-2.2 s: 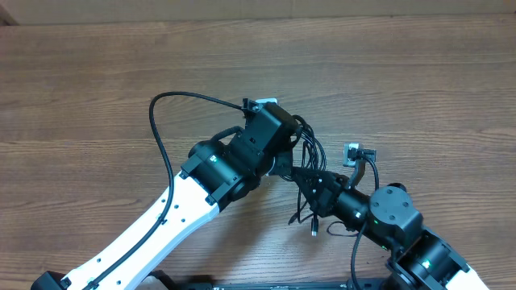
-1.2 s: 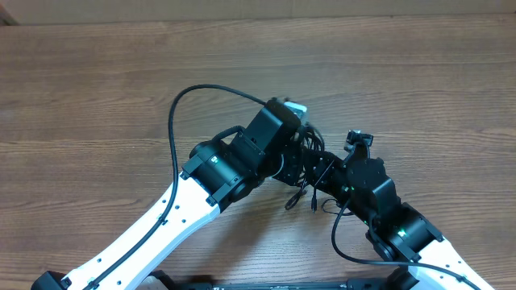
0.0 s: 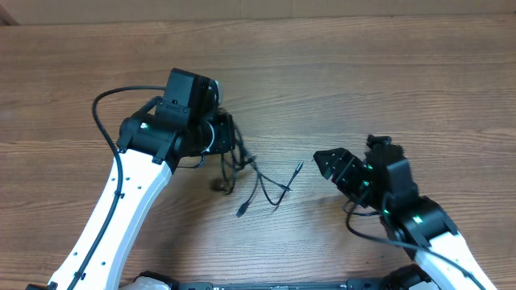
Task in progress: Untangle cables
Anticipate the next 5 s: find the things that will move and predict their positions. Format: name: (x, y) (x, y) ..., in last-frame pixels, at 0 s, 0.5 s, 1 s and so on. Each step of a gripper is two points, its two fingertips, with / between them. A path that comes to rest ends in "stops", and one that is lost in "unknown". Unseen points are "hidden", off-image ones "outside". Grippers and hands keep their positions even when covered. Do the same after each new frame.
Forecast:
tangled black cables: (242, 163) (272, 179) (269, 174) (248, 183) (268, 168) (277, 174) (298, 179) (320, 182) (307, 171) (291, 166) (276, 161)
robot's left gripper: (233, 136)/(233, 136) (233, 147)/(267, 149) (244, 172)/(251, 171) (219, 176)/(219, 176) (261, 151)/(261, 151) (276, 161)/(276, 161) (220, 144)/(220, 144) (129, 144)/(129, 144) (171, 137)/(181, 131) (220, 150)/(229, 151) (232, 158)/(249, 151)
robot's right gripper: (318, 157)/(335, 172) (318, 178)/(333, 187) (311, 192)/(326, 199) (308, 199)/(322, 206) (302, 194)/(318, 191) (282, 170)/(295, 168) (309, 168)/(309, 168) (344, 181)/(344, 181) (314, 169)/(314, 169) (290, 151)/(290, 151) (279, 150)/(279, 150)

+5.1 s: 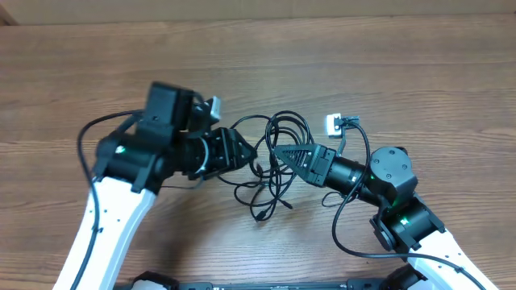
tangled black cables: (272, 160) (274, 171) (280, 177) (263, 178) (229, 176) (209, 175) (210, 175) (210, 175) (224, 166) (242, 167) (248, 185)
robot's left gripper: (238, 161)/(255, 154) (257, 164)/(258, 164) (205, 159)/(205, 159) (205, 138)/(205, 138) (197, 128)/(201, 124) (206, 162)/(241, 143) (210, 159)/(230, 149) (225, 164)/(231, 161) (226, 140)/(226, 140) (232, 146)/(232, 146) (251, 161)/(251, 161)
robot's right gripper: (278, 150)/(278, 150) (277, 153)/(277, 153) (319, 170)/(319, 171) (330, 179)/(332, 180) (331, 171)/(343, 180) (319, 176)/(336, 189) (318, 191)/(339, 206) (321, 189)/(343, 203) (304, 179)/(325, 189) (287, 174)/(300, 183) (274, 177)/(288, 188)

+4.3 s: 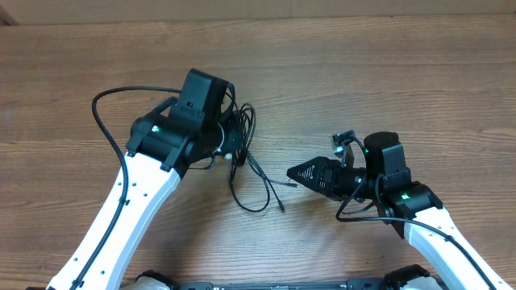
tangled black cables: (245, 153) (237, 187) (264, 183) (286, 176) (306, 187) (306, 188) (308, 187) (307, 184) (302, 178) stops
robot's left gripper: (232, 135)/(232, 135) (244, 158)/(244, 158) (280, 144)/(280, 144) (296, 131)/(296, 131) (237, 112)/(237, 112) (123, 140)/(132, 136) (115, 171)/(133, 161) (129, 175)/(159, 151) (146, 170)/(185, 140) (168, 165)/(207, 137) (191, 164)/(231, 143)
robot's right gripper: (290, 174)/(305, 181) (273, 188)/(287, 197) (278, 164)/(297, 178) (279, 162)/(304, 162) (296, 182)/(324, 185) (292, 175)/(323, 181) (287, 173)/(321, 180) (249, 138)/(277, 127) (268, 104)/(301, 99) (316, 131)/(356, 136) (408, 126)/(457, 140)

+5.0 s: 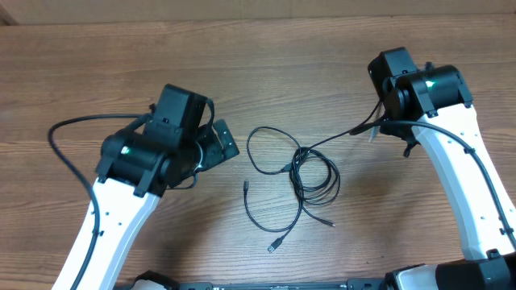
tangled black cables: (305, 175) (314, 179) (314, 179) (314, 179) (315, 179) (316, 180) (317, 180) (318, 180) (318, 180) (320, 181) (303, 175)
robot's left gripper: (191, 164)/(231, 143) (212, 161)/(248, 147) (259, 169)/(273, 165) (282, 174)/(291, 171) (286, 181)/(292, 179) (289, 182)/(298, 179) (291, 184)/(300, 182) (285, 185)/(296, 182) (286, 183)/(297, 180) (292, 184)/(296, 183) (269, 183)/(270, 183)
robot's right gripper: (408, 126)/(457, 140) (373, 123)/(420, 135) (370, 121)/(417, 134) (369, 119)/(416, 132) stops

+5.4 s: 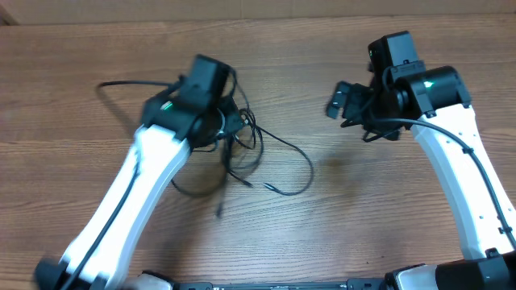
tangled black cables: (240, 149) (243, 139) (245, 162) (270, 160) (275, 160) (275, 160) (275, 160) (273, 161) (255, 159) (255, 152) (245, 150)
robot's left gripper: (227, 122)/(228, 122) (216, 113)/(217, 113) (239, 117)/(240, 117) (169, 145)/(172, 146) (170, 149)/(215, 139) (214, 157)/(238, 141) (236, 166)/(254, 150) (249, 160)/(249, 160) (241, 138)/(242, 138) (249, 126)/(249, 126) (216, 142)/(217, 142)
robot's right gripper: (325, 111)/(365, 125) (263, 148)/(294, 152) (259, 146)/(296, 147) (319, 130)/(357, 144) (297, 150)/(334, 151) (301, 163)/(337, 170) (303, 169)/(339, 177) (302, 168)/(338, 175) (299, 167)/(334, 174) (264, 170)/(291, 173) (259, 178)/(259, 178)

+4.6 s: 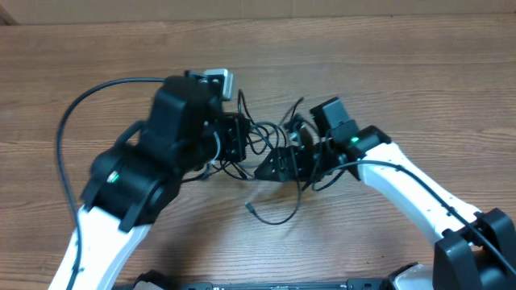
tangled black cables: (260, 150) (242, 150) (237, 153) (246, 168) (255, 184) (248, 191) (257, 190) (266, 187) (253, 183) (249, 188) (239, 191)
robot's left gripper: (246, 124)/(247, 124) (199, 152)/(200, 152) (147, 170)/(148, 170) (164, 137)/(164, 137) (226, 155)/(226, 155) (237, 163)/(237, 163) (251, 160)/(251, 160) (255, 163)/(255, 163) (247, 155)/(247, 155) (245, 162)/(246, 163) (225, 154)/(226, 154)
robot's right gripper: (258, 176)/(282, 176) (267, 173)/(267, 173) (355, 120)/(355, 120) (368, 143)/(383, 145) (316, 172)/(325, 146) (281, 171)/(285, 154) (268, 182)/(273, 160) (269, 183)/(272, 173) (273, 180)/(273, 178) (271, 164)/(271, 164) (325, 138)/(325, 137)

